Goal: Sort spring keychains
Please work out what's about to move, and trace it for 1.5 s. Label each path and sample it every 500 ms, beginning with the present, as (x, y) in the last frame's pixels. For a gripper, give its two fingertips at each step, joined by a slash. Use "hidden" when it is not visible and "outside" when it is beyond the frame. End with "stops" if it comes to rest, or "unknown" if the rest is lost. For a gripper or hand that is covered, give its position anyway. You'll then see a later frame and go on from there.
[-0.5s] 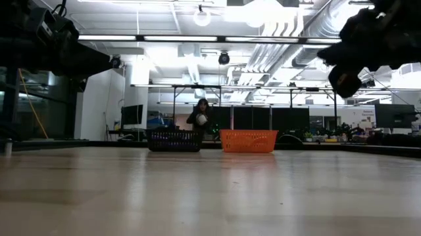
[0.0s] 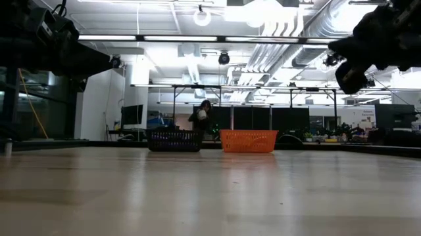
robot's right gripper: (329, 45)/(329, 45) (338, 92)/(338, 92) (337, 97)/(337, 98) (337, 97)/(337, 98)

